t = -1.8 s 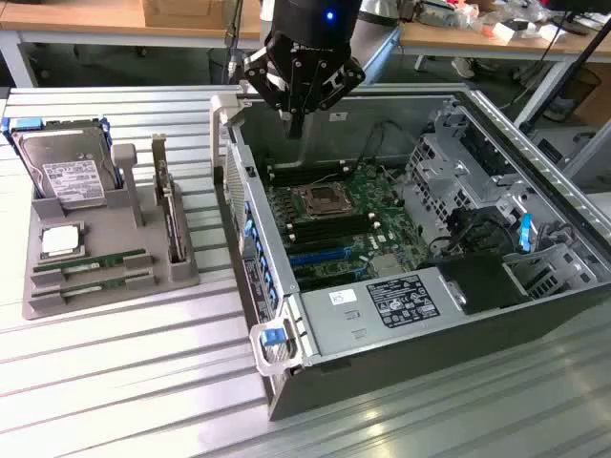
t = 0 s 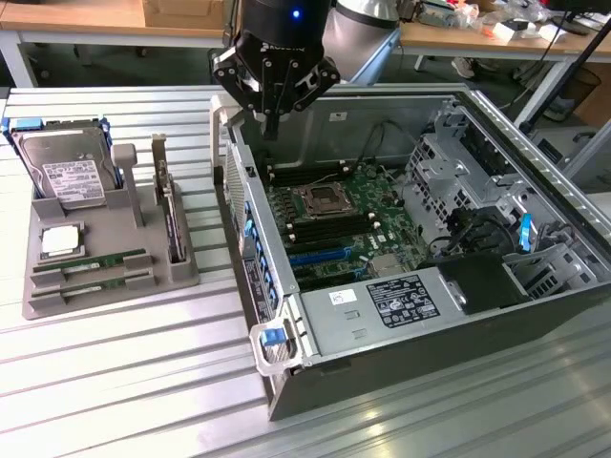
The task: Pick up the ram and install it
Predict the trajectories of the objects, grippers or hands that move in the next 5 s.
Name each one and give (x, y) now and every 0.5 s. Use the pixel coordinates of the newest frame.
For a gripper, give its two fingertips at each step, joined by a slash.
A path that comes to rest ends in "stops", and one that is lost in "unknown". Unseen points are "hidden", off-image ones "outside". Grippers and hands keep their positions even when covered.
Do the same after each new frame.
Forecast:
gripper: (270, 137)/(269, 137) (264, 138)/(264, 138) (259, 138)/(258, 138) (255, 138)/(254, 138) (252, 138)/(252, 138) (247, 139)/(247, 139) (244, 139)/(244, 139) (242, 139)/(242, 139) (239, 139)/(239, 139) (234, 139)/(234, 139) (230, 140)/(230, 140)

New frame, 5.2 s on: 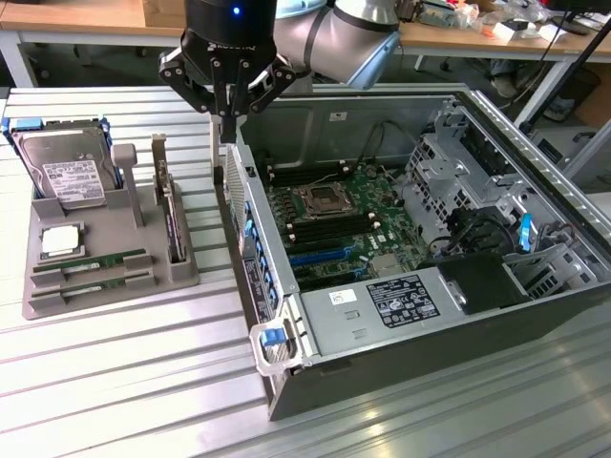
gripper: (229, 140)/(229, 140) (225, 140)/(225, 140) (222, 140)/(222, 140) (218, 140)/(218, 140) (213, 141)/(213, 141) (209, 141)/(208, 141) (203, 141)/(203, 141) (200, 141)/(200, 141) (196, 142)/(196, 142) (193, 142)/(193, 142) (189, 142)/(189, 142)

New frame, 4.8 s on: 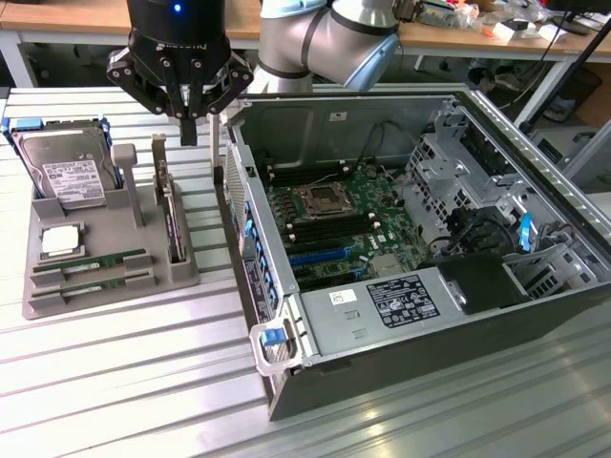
gripper: (191, 142)/(191, 142) (186, 142)/(185, 142) (179, 143)/(179, 143) (175, 143)/(175, 143) (171, 143)/(171, 143) (168, 143)/(167, 143) (163, 144)/(163, 144) (159, 144)/(159, 144) (156, 144)/(156, 144) (154, 144)/(153, 144) (151, 144)/(151, 144)

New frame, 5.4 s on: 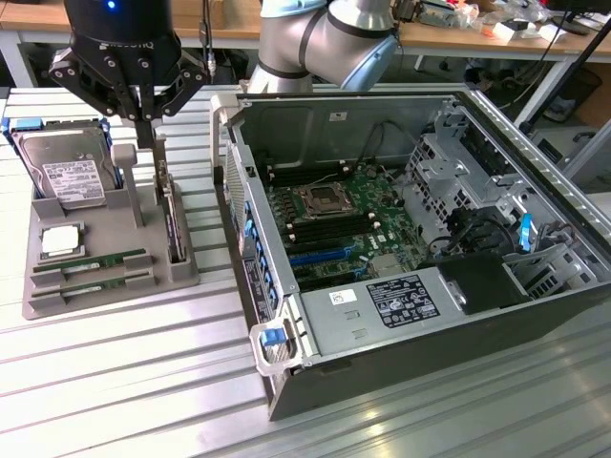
gripper: (150, 144)/(150, 144) (147, 145)/(147, 145) (145, 145)/(145, 145) (143, 145)/(142, 145) (139, 145)/(139, 145) (135, 145)/(135, 145) (129, 146)/(128, 146) (127, 146)/(126, 146) (127, 147)/(126, 147) (127, 152)/(127, 152) (127, 153)/(127, 153)

